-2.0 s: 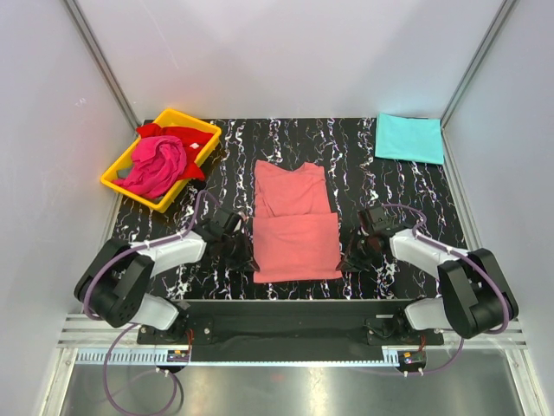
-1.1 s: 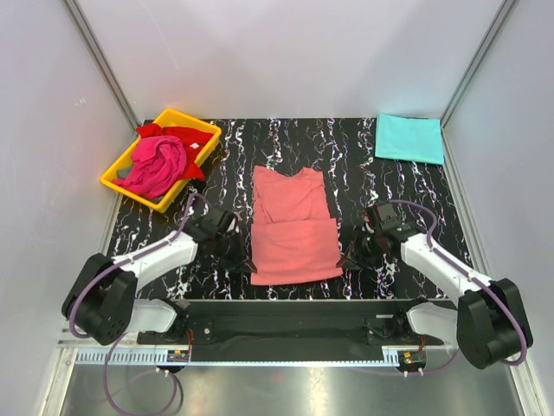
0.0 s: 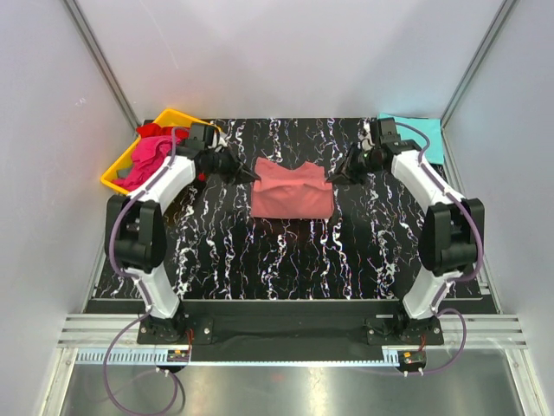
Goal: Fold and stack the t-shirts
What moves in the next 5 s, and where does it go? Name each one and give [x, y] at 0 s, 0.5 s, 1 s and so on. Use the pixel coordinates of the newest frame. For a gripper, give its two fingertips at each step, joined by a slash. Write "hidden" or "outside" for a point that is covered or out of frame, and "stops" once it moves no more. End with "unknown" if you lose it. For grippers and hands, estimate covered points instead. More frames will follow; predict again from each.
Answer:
salmon pink t-shirt: [292, 191] [291, 173] [287, 155] [287, 157] [287, 157] [287, 157] [287, 157] [287, 157] [287, 157] [288, 158] [289, 165]
robot's left gripper: [259, 179]/[259, 179] [263, 149]/[263, 149] [251, 125]/[252, 120] [246, 143]/[251, 134] [267, 135]/[272, 127] [265, 137]/[269, 129] [253, 126]/[262, 118] [248, 173]/[260, 167] [247, 174]/[259, 169] [243, 174]/[256, 170] [253, 174]/[253, 174]
robot's right gripper: [329, 182]/[329, 182] [321, 154]/[321, 154] [320, 139]/[323, 143] [324, 147]/[336, 158] [319, 151]/[324, 155] [315, 155]/[323, 161] [315, 158]/[329, 166] [315, 170]/[325, 176] [318, 178]/[318, 178] stops

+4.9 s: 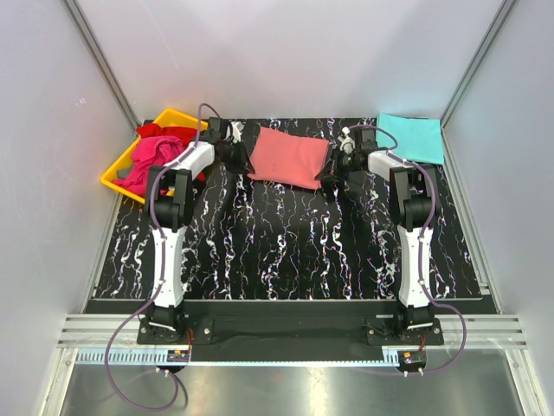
salmon pink t-shirt: [288, 159] [291, 183] [293, 202] stops
robot's left gripper: [252, 172]/[254, 172] [257, 214]/[258, 213] [254, 179]/[264, 176] [267, 180]/[273, 175] [261, 167]/[266, 161] [258, 168]/[266, 163] [252, 205]/[261, 202] [247, 199]/[255, 196] [247, 199]/[255, 196] [248, 200]/[255, 197] [243, 200]/[252, 196]
robot's right gripper: [318, 180]/[318, 180] [327, 212]/[327, 212] [326, 205]/[340, 213] [328, 189]/[333, 192] [325, 184]/[335, 189] [322, 181]/[338, 190] [320, 176]/[337, 185] [316, 172]/[331, 181] [315, 177]/[327, 185] [325, 191]/[325, 191] [321, 181]/[321, 181]

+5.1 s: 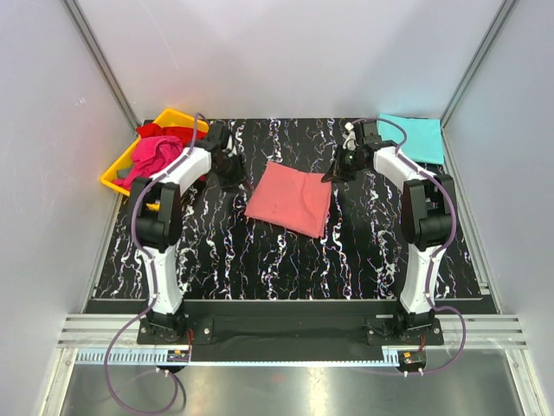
salmon pink t-shirt: [290, 199] [319, 180] [345, 172] [380, 156] [393, 144] [402, 138] [409, 137] [413, 139] stops
robot's left gripper: [241, 192]/[251, 188] [235, 182]/[246, 179] [241, 192]/[252, 190] [244, 194]/[255, 192] [248, 196]/[258, 194] [248, 196]/[258, 195] [248, 197]/[258, 196] [250, 198]/[261, 196] [253, 189]/[264, 188] [236, 173]/[257, 177] [224, 190]/[246, 198]
robot's right gripper: [325, 181]/[325, 181] [346, 158]/[346, 158] [377, 150]/[377, 150] [407, 127]/[407, 127] [418, 118]/[418, 118] [429, 111]/[429, 111] [442, 109]/[442, 109] [430, 115]/[454, 115] [406, 104]/[432, 108] [379, 146]/[404, 157] [367, 191]/[390, 202]

